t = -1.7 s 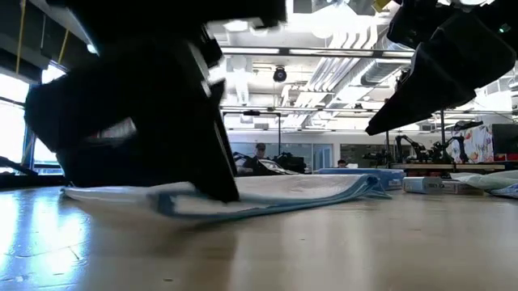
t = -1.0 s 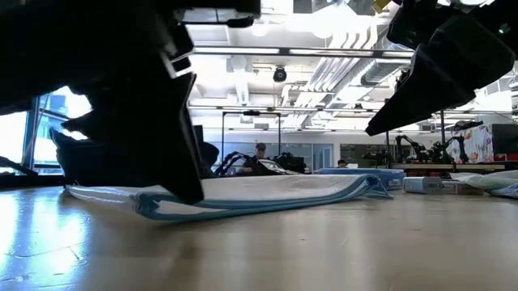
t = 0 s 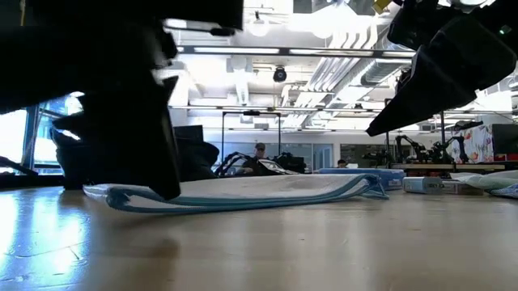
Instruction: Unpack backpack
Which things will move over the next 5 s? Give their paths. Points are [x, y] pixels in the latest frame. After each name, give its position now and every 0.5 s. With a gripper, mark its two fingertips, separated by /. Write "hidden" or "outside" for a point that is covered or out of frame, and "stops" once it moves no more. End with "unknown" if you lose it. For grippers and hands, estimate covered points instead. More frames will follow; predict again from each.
white mesh pouch with blue zipper: [231, 194] [231, 190] [229, 185] [261, 171] [283, 166] [271, 162] [234, 163] [217, 166] [237, 184] [210, 174] [210, 157]
pink wall charger: hidden hidden hidden hidden hidden hidden [292, 189] [285, 190] [312, 199] [287, 191] [314, 197]
left gripper: [168, 199]/[179, 195] [153, 195]/[162, 191] [151, 178]/[159, 174] [169, 131]/[176, 127] [174, 117]/[182, 112] [165, 124]/[173, 119] [174, 70]/[182, 55] [179, 104]/[193, 90] [225, 186]/[245, 174] [210, 186]/[231, 178] [250, 199]/[258, 195]
right gripper: [372, 136]/[366, 131] [372, 136]/[366, 132] [386, 133]/[370, 133] [402, 140]/[366, 136] [435, 181]/[384, 159] [421, 188]/[403, 169] [390, 144]/[387, 135] [394, 123]/[384, 115] [406, 120]/[395, 111] [368, 98]/[361, 91] [364, 91]/[356, 84]

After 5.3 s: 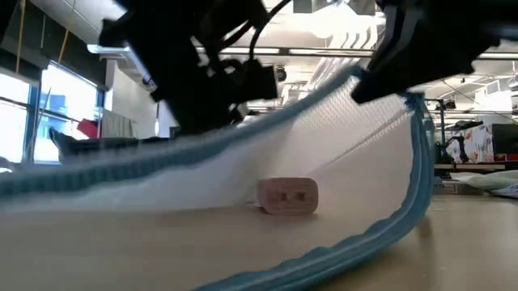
white mesh pouch with blue zipper: [227, 198] [206, 158] [206, 192] [212, 208] [217, 223] [225, 223] [253, 216] [253, 218] [244, 220] [236, 222] [228, 224]
pink wall charger: [287, 196] [362, 198] [282, 196] hidden hidden hidden hidden hidden hidden hidden [334, 184]
left gripper: [251, 200]/[256, 197] [271, 209]/[277, 205] [257, 202]/[262, 199] [259, 202]/[265, 199] [261, 203]/[268, 200] [264, 204]/[271, 200] [271, 204]/[278, 200] [259, 202]/[266, 198] [243, 175]/[250, 171] [227, 142]/[234, 138] [211, 109]/[218, 104]
right gripper: [359, 103]/[351, 97] [344, 124]/[337, 118] [336, 132]/[329, 126] [407, 124]/[372, 121] [478, 117]/[415, 117] [429, 171]/[392, 149] [403, 187]/[371, 158] [394, 191]/[368, 164] [377, 180]/[358, 160] [357, 165]/[344, 152] [337, 149]/[331, 145]

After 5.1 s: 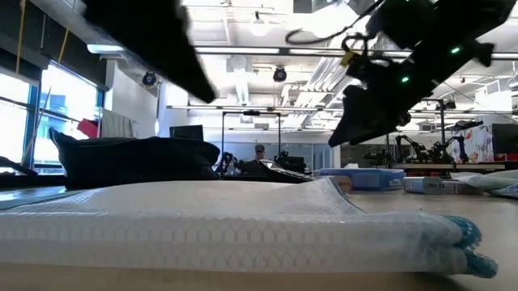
white mesh pouch with blue zipper: [227, 225] [154, 198] [154, 200] [154, 200] [144, 195] [130, 182] [119, 166] [110, 154] stops
black desk calculator: [274, 172] [274, 172] [274, 172] [274, 172] [274, 172] [274, 172] [274, 172] [274, 172] [274, 172] [274, 174] [261, 125]
left gripper: [208, 103]/[215, 98] [61, 184]/[77, 178] [121, 155]/[129, 149] [226, 179]/[235, 173] [189, 197]/[235, 187] [145, 179]/[199, 168] [161, 140]/[188, 133] [175, 109]/[181, 105] [179, 110]/[184, 106] [177, 111]/[183, 107] [173, 110]/[180, 106]
right gripper: [333, 146]/[329, 143] [342, 108]/[340, 148] [333, 124]/[326, 116] [350, 121]/[343, 113] [357, 121]/[350, 113] [334, 125]/[327, 118] [295, 132]/[287, 127] [262, 146]/[251, 142] [262, 177]/[244, 169] [259, 183]/[249, 173] [243, 112]/[237, 103]

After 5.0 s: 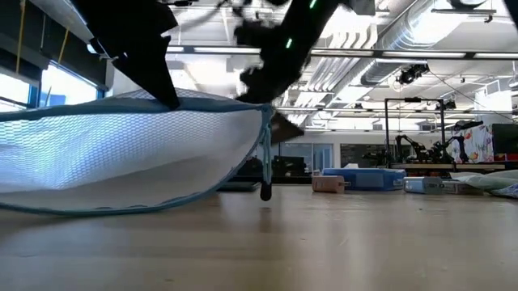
white mesh pouch with blue zipper: [109, 154] [108, 155] [115, 152] [121, 140] [121, 140] [120, 142] [118, 143] [121, 145] [122, 148] stops
pink wall charger: [329, 184] [329, 184] [329, 184] [329, 184] [329, 184] [329, 184] [329, 184] [329, 184] [329, 184] [329, 184] [326, 169]
black desk calculator: [261, 125] [320, 65] [251, 82] [181, 143] [153, 173] [148, 177] [145, 177] [148, 177] [150, 177] stops
left gripper: [173, 110]/[180, 106] [173, 110]/[178, 106] [180, 105]/[187, 101] [195, 98]/[201, 94] [198, 99]/[204, 95] [196, 99]/[202, 95] [195, 99]/[201, 95] [198, 98]/[204, 94] [197, 101]/[203, 97] [195, 103]/[202, 99] [201, 102]/[207, 98]
right gripper: [243, 112]/[237, 103] [300, 29]/[292, 17] [266, 64]/[261, 47] [210, 135]/[206, 116] [192, 159]/[190, 134] [179, 169]/[177, 149] [166, 179]/[163, 167] [261, 158]/[256, 149] [333, 144]/[327, 139] [328, 171]/[330, 165] [322, 177]/[326, 170]

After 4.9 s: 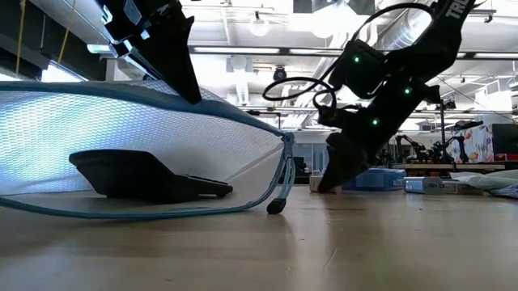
white mesh pouch with blue zipper: [121, 150] [136, 144] [151, 144] [172, 145] [174, 141] [161, 133] [154, 129] [151, 129] [146, 129] [136, 126] [124, 148]
pink wall charger: [325, 184] [329, 113] hidden hidden hidden hidden [313, 198] [292, 195] [291, 188] [253, 161] [289, 186]
black desk calculator: [149, 176] [169, 177] hidden hidden hidden hidden [197, 178] [187, 178] [191, 178] [178, 179] hidden
left gripper: [195, 103]/[202, 99] [222, 94]/[228, 90] [234, 85]/[240, 81] [220, 85]/[226, 81] [225, 85]/[231, 81] [250, 82]/[256, 77] [262, 82]/[269, 76] [256, 88]/[263, 83] [252, 91]/[259, 85] [243, 88]/[249, 83] [237, 87]/[244, 82]
right gripper: [321, 192]/[325, 186] [329, 114]/[327, 106] [286, 123]/[282, 115] [270, 154]/[265, 146] [301, 159]/[285, 151] [337, 162]/[305, 154] [304, 147]/[301, 163] [269, 186]/[315, 187] [279, 203]/[302, 192] [237, 176]/[254, 165] [233, 148]/[253, 142]

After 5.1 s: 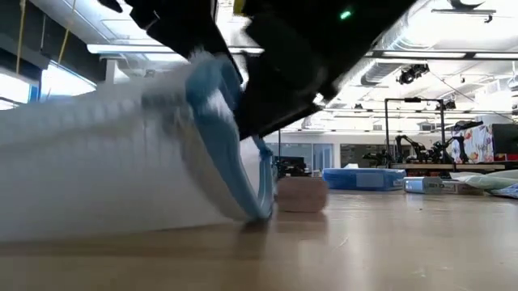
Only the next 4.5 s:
white mesh pouch with blue zipper: [121, 154] [121, 184] [121, 184] [139, 161] [182, 117] [194, 125] [156, 156] [158, 162] [162, 166] [162, 166]
pink wall charger: [301, 194] [314, 195] [317, 195] [318, 195] hidden hidden hidden hidden hidden hidden
left gripper: [236, 86]/[243, 82] [234, 89]/[241, 82] [95, 137]/[106, 131] [35, 164]/[47, 159] [89, 162]/[101, 158] [109, 166]/[121, 162] [64, 173]/[76, 168] [88, 126]/[98, 119] [117, 74]/[125, 67] [119, 75]/[127, 68]
right gripper: [235, 143]/[255, 137] [295, 186]/[290, 179] [298, 203]/[305, 196] [298, 183]/[313, 178] [223, 141]/[239, 133] [190, 144]/[219, 129] [257, 73]/[273, 88] [331, 122]/[352, 125] [406, 180]/[432, 167] [406, 192]/[418, 180]

